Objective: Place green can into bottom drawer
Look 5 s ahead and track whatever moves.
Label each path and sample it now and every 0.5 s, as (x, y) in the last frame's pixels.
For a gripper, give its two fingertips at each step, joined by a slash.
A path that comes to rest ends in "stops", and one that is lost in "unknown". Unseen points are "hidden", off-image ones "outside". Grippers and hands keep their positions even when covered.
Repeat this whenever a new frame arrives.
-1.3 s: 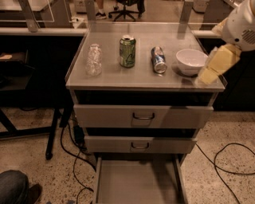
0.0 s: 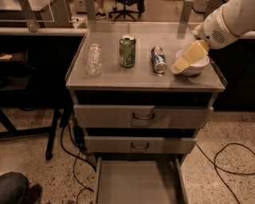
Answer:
robot gripper: (174, 71)/(193, 32) (164, 69)/(187, 33) (155, 67)/(181, 33) (145, 65)/(172, 33) (133, 63)/(159, 33) (126, 61)/(150, 32) (121, 62)/(142, 35) (120, 59)/(140, 34) (120, 56)/(134, 38) (122, 53)/(129, 42) (123, 52)/(128, 43)

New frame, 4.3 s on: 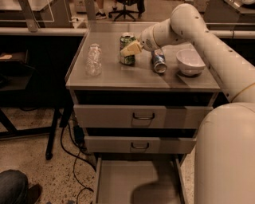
green can: (128, 49) (128, 48) (129, 46) (130, 45) (130, 47) (132, 52) (135, 65) (139, 79) (143, 93) (148, 120) (149, 127)
robot gripper: (122, 53)/(129, 41) (123, 52)/(128, 43) (123, 50)/(129, 41) (124, 48)/(130, 39) (124, 51)/(131, 41) (125, 56)/(132, 46) (129, 70)/(135, 59) (132, 83)/(138, 73) (135, 97)/(141, 87) (141, 123)/(146, 114) (142, 130)/(147, 122)

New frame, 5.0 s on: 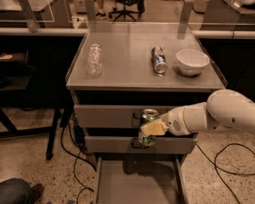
green can: (149, 127) (148, 136) (148, 153) (149, 163) (149, 167) (148, 171) (147, 173) (145, 175) (143, 175) (142, 178) (142, 181)
robot gripper: (142, 130)/(147, 122) (141, 138)/(146, 131) (142, 154)/(147, 147) (143, 164)/(147, 158) (143, 167)/(147, 161) (144, 170)/(146, 165) (143, 171)/(145, 167) (141, 173)/(144, 169) (140, 172)/(142, 169) (139, 175)/(142, 172) (139, 178)/(141, 176)

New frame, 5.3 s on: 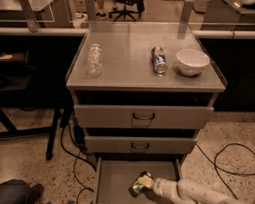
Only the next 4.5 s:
green can: (141, 183) (140, 184) (138, 184) (136, 184) (134, 186) (132, 187) stops
robot gripper: (138, 180)/(141, 178) (137, 181)/(140, 179) (135, 181)/(138, 180) (133, 181)/(136, 180) (131, 182)/(134, 181) (130, 183)/(134, 180) stops

